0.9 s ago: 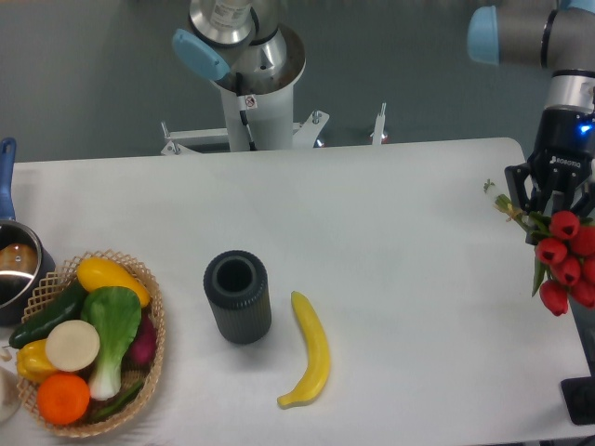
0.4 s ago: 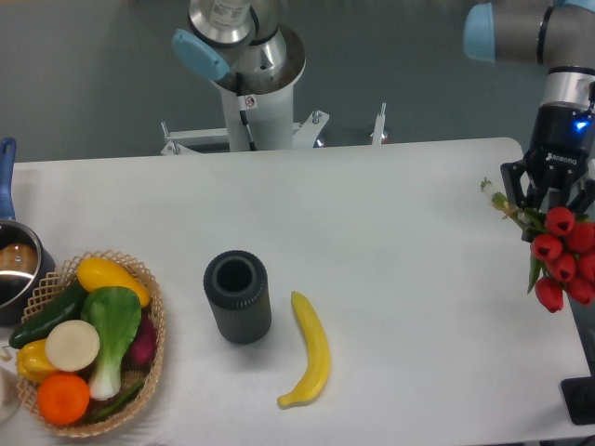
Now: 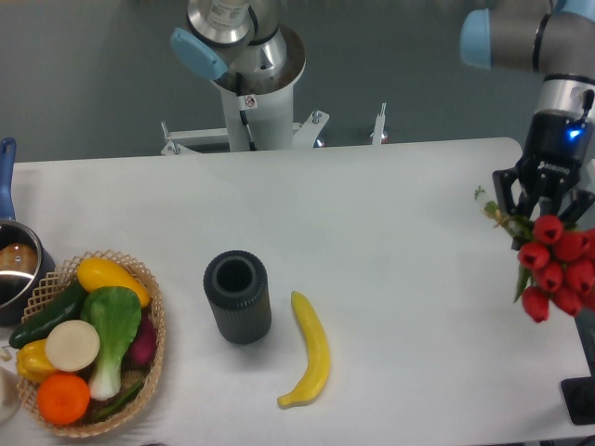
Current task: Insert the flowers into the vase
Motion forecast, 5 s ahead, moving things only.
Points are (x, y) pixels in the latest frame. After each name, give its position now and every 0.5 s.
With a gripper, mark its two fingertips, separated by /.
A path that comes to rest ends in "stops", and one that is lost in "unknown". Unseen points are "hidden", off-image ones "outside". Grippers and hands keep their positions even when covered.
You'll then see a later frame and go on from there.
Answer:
red tulip bouquet: (547, 256) (480, 305) (355, 294) (252, 239) (199, 200) (199, 193) (204, 206) (209, 224) (217, 236) (223, 243) (227, 249)
gripper: (540, 247)/(523, 243) (468, 301)/(450, 293) (363, 310)/(346, 297) (265, 285)/(251, 270) (211, 239)/(200, 223) (206, 236)/(196, 221) (212, 247)/(202, 232) (210, 266)/(201, 251) (217, 268)/(207, 253) (223, 275)/(213, 262) (225, 279)/(215, 266)

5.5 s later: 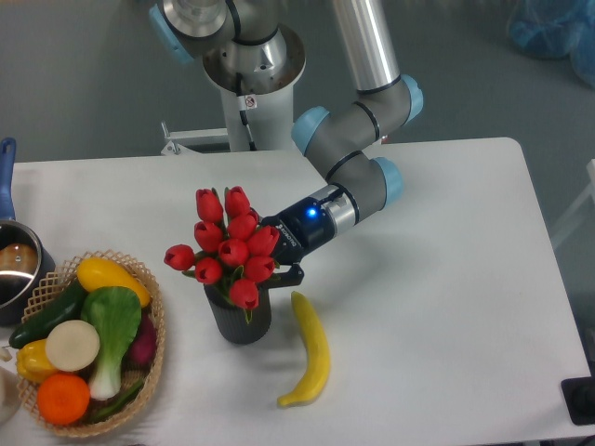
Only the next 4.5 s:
red tulip bouquet: (231, 256) (235, 258) (244, 258) (239, 255) (240, 249) (236, 245) stops
gripper: (230, 286)/(217, 268) (246, 291)/(221, 260) (252, 293)/(222, 255) (253, 293)/(218, 248) (269, 288)/(232, 245) (291, 274)/(251, 236) (352, 260)/(309, 231) (510, 210)/(452, 197) outside/(532, 113) (576, 81)/(516, 76)

